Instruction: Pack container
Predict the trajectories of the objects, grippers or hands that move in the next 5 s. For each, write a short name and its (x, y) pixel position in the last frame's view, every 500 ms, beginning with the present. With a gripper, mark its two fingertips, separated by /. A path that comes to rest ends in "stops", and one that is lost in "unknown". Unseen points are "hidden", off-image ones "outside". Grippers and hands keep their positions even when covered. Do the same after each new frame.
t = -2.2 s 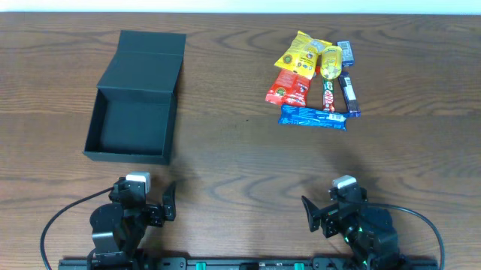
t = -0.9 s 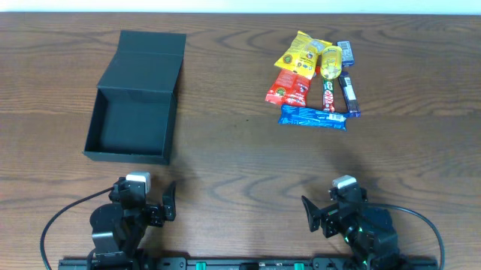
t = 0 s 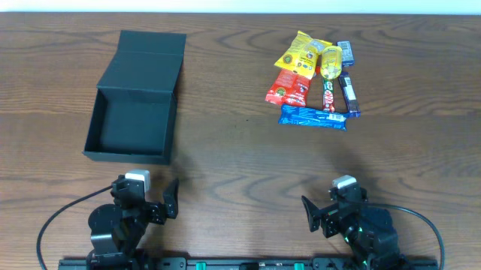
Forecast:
black box with open lid: (138, 99) (138, 99) (138, 99) (138, 99) (138, 99) (152, 97) (185, 91) (212, 88) (227, 87) stops
left gripper: (178, 178)/(120, 177) (166, 150)/(108, 147) (172, 123)/(123, 120) (179, 124)/(150, 121) (177, 127)/(164, 125) (193, 126)/(183, 124) (229, 122)/(220, 120) (254, 120)/(244, 118) (262, 116)/(245, 111) (253, 107)/(220, 97) (240, 105)/(200, 94)

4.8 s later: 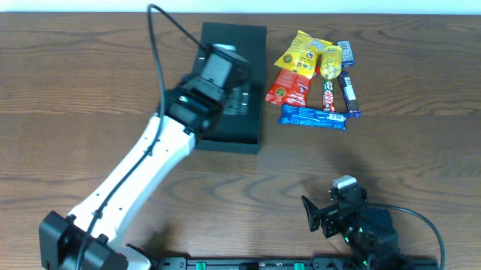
left gripper: (247, 101)/(204, 89) (229, 111)/(195, 101) (211, 121)/(185, 114) (210, 124)/(184, 118) (217, 127)/(183, 121) (216, 111)/(169, 105) (213, 106)/(162, 101) stops
right gripper: (303, 197)/(333, 189) (303, 197)/(333, 189) (303, 197)/(333, 189) (303, 197)/(333, 189) (303, 197)/(333, 189) (303, 197)/(333, 189) (303, 196)/(333, 189) (300, 185)/(326, 183) (303, 171)/(322, 175) (314, 146)/(318, 138) (331, 127)/(306, 90)

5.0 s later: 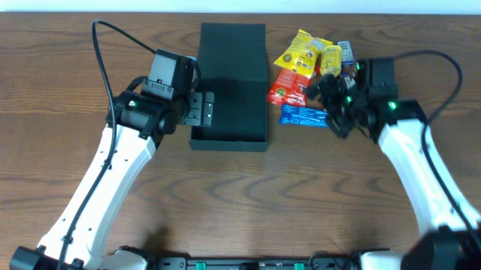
blue cookie pack: (313, 118) (313, 118) (313, 118) (313, 118) (313, 118) (314, 119) (316, 122) (315, 122) (302, 97) (272, 77) (243, 96)
left gripper: (213, 109)/(162, 103) (213, 109)/(162, 103) (213, 109)/(162, 103) (213, 109)/(162, 103) (213, 109)/(162, 103) (213, 109)/(162, 103) (213, 109)/(162, 103) (211, 109)/(160, 104) (185, 106)/(133, 106) (149, 102)/(96, 110) (143, 105)/(91, 112)
right gripper: (331, 127)/(306, 90) (325, 106)/(299, 67) (320, 134)/(307, 89) (325, 131)/(310, 90) (324, 133)/(311, 96) (324, 131)/(313, 101) (323, 129)/(316, 107) (326, 126)/(318, 107) (313, 97)/(302, 87) (275, 77)/(267, 71) (237, 101)/(243, 88)

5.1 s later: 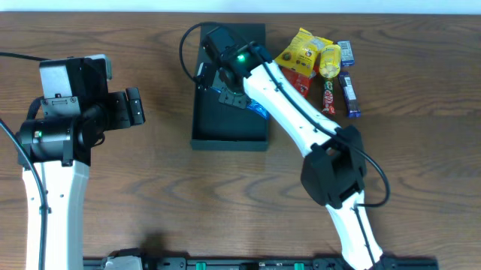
blue cookie pack: (239, 99) (235, 102) (233, 108) (232, 111) (232, 100) (233, 95) stops
right gripper: (232, 104)/(240, 90) (229, 108)/(235, 94) (229, 115)/(235, 99) (230, 125)/(236, 104) (232, 126)/(239, 99) (237, 117)/(244, 92) (258, 94)/(277, 78) (279, 71)/(309, 64) (281, 38)/(320, 36) (284, 33)/(323, 35) (284, 33)/(323, 37)

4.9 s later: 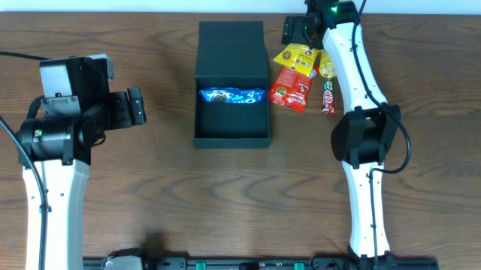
yellow snack bag: (303, 52) (303, 52) (296, 48) (294, 45) (291, 46) (286, 49) (286, 47) (286, 46) (286, 46) (289, 53) (293, 56)
red snack bag: (292, 85) (292, 85) (293, 85) (293, 85) (293, 85) (293, 86) (293, 86) (293, 86) (293, 86) (296, 92) (300, 94)
right gripper: (284, 32)/(323, 36) (282, 40)/(320, 46) (286, 49)/(310, 55) (287, 49)/(308, 54) (288, 41)/(309, 46) (289, 26)/(312, 32) (277, 26)/(309, 33) (269, 29)/(307, 36) (268, 35)/(307, 38) (274, 46)/(303, 46) (280, 51)/(300, 51)

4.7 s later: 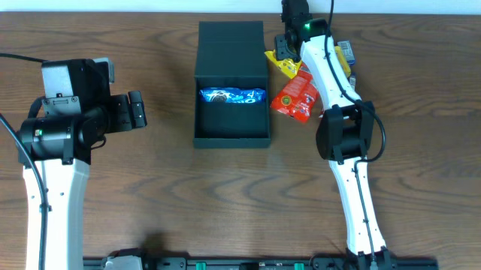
yellow snack bag: (292, 58) (294, 54) (296, 49) (297, 28) (279, 58) (256, 116) (252, 118) (248, 120) (244, 121) (239, 120) (235, 119)
right gripper: (278, 52)/(300, 52) (281, 50)/(300, 49) (284, 47)/(300, 46) (289, 29)/(304, 25) (275, 68)/(289, 58) (246, 122)/(261, 113) (244, 123)/(259, 113) (242, 124)/(257, 114) (240, 125)/(255, 116) stops

